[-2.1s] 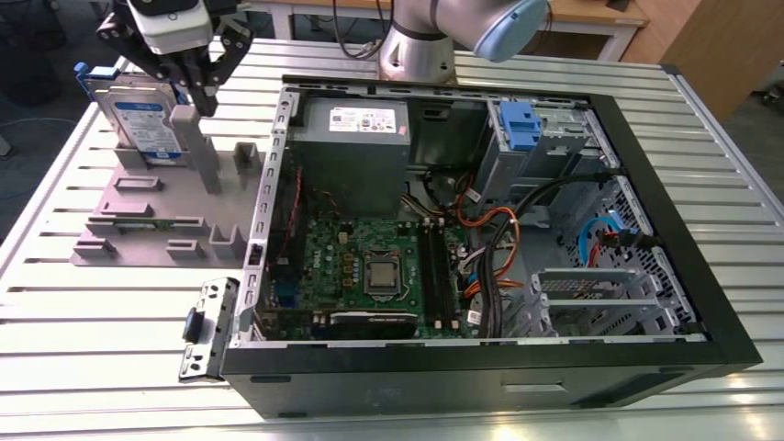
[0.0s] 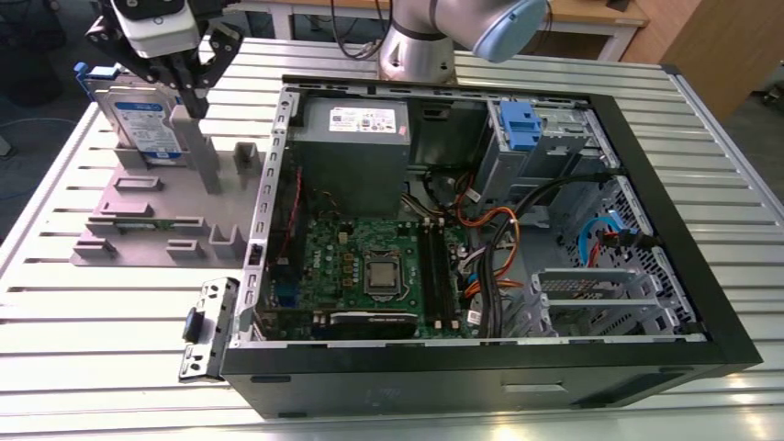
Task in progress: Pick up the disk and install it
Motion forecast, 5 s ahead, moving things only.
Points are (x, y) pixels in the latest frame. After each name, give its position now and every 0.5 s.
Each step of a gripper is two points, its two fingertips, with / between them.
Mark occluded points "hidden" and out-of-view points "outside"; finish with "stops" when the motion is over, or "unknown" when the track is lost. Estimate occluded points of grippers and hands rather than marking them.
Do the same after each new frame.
gripper: (204, 113)/(204, 113) (203, 114)/(203, 114) (202, 114)/(202, 114) (196, 116)/(195, 116) (192, 118)/(192, 118) (189, 118)/(189, 118) (188, 118)/(188, 118) (187, 118)/(187, 118) (185, 118)/(185, 118) stops

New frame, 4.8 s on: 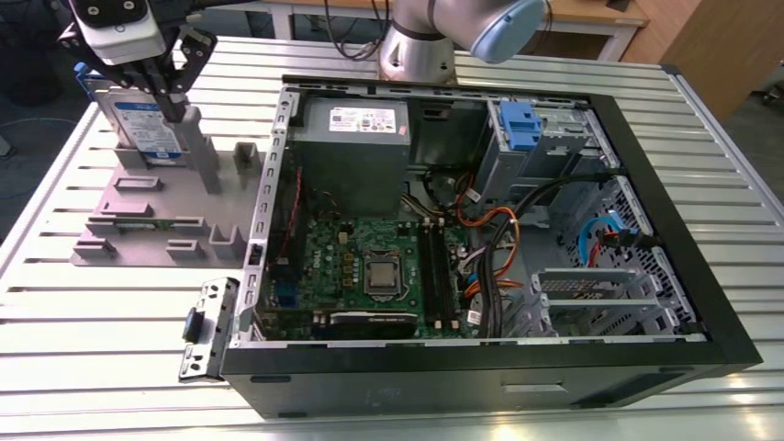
gripper: (181, 118)/(181, 118) (178, 118)/(178, 118) (176, 117)/(176, 117) (173, 117)/(173, 117) (170, 117)/(170, 117) (168, 117)/(168, 117) (166, 117)/(166, 117) (164, 117)/(163, 117) (161, 117)/(161, 117) stops

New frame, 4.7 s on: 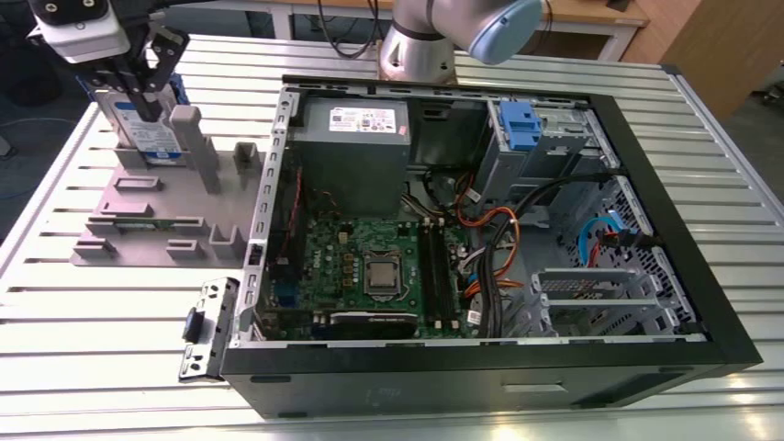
gripper: (157, 117)/(157, 117) (154, 117)/(153, 117) (151, 117)/(151, 117) (148, 117)/(148, 117) (146, 116)/(146, 116) (144, 116)/(143, 116) (141, 116)/(141, 116) (139, 116)/(138, 116) (136, 116)/(136, 116) stops

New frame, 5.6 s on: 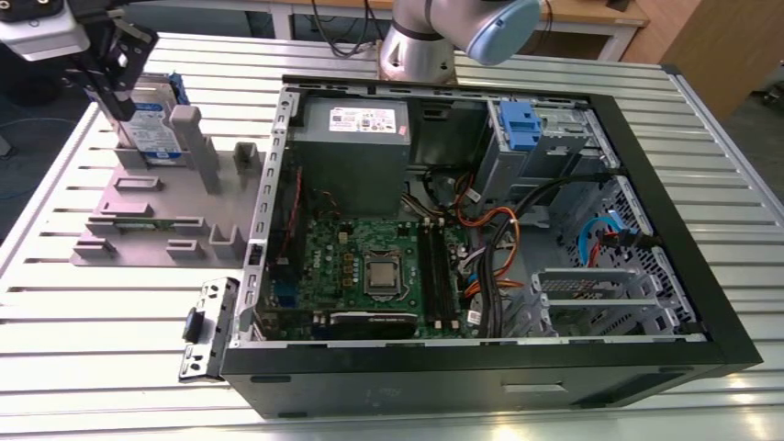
gripper: (130, 116)/(130, 116) (128, 116)/(128, 116) (127, 116)/(127, 116) (126, 116)/(125, 116) (124, 116)/(124, 116) (122, 116)/(122, 116) (120, 116)/(120, 116) (118, 116)/(118, 116) stops

